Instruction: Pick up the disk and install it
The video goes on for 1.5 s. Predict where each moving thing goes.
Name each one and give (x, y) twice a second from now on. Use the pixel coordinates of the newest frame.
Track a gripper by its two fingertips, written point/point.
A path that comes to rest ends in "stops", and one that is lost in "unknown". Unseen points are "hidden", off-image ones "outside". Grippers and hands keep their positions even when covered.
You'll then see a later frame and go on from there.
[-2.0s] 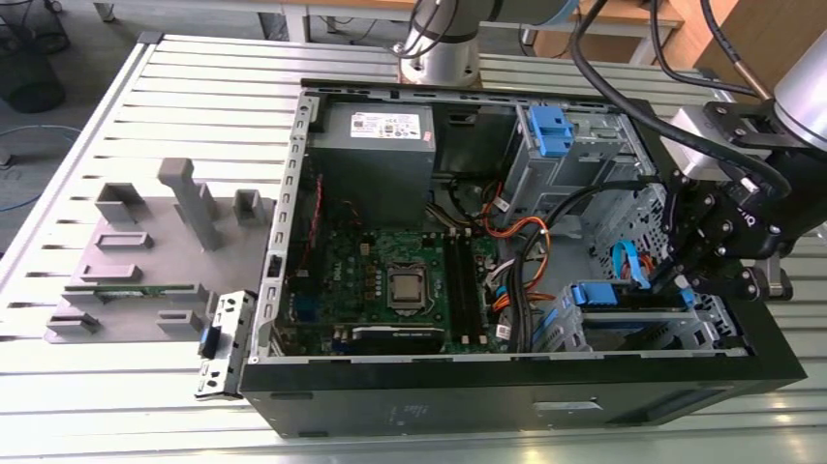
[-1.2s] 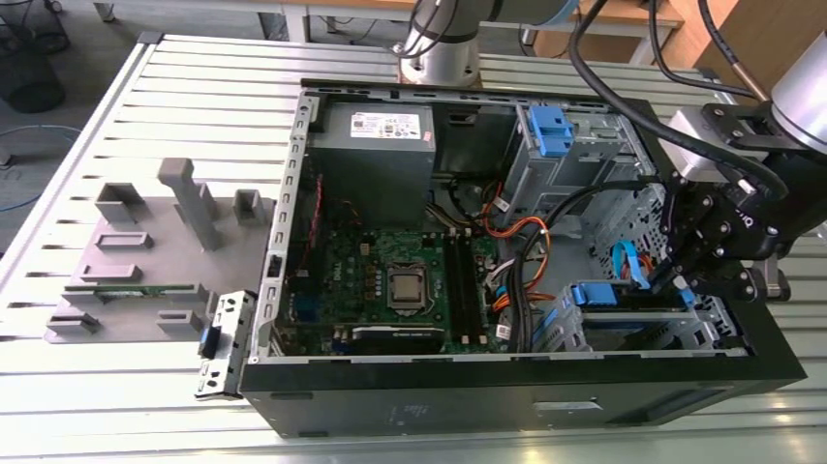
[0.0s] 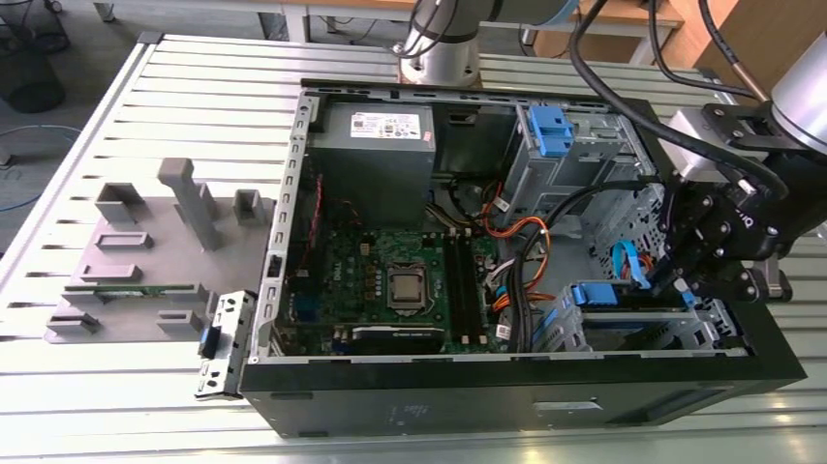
gripper: (656, 280)/(663, 293) (663, 274)/(669, 287) (673, 265)/(679, 278) (676, 261)/(684, 274)

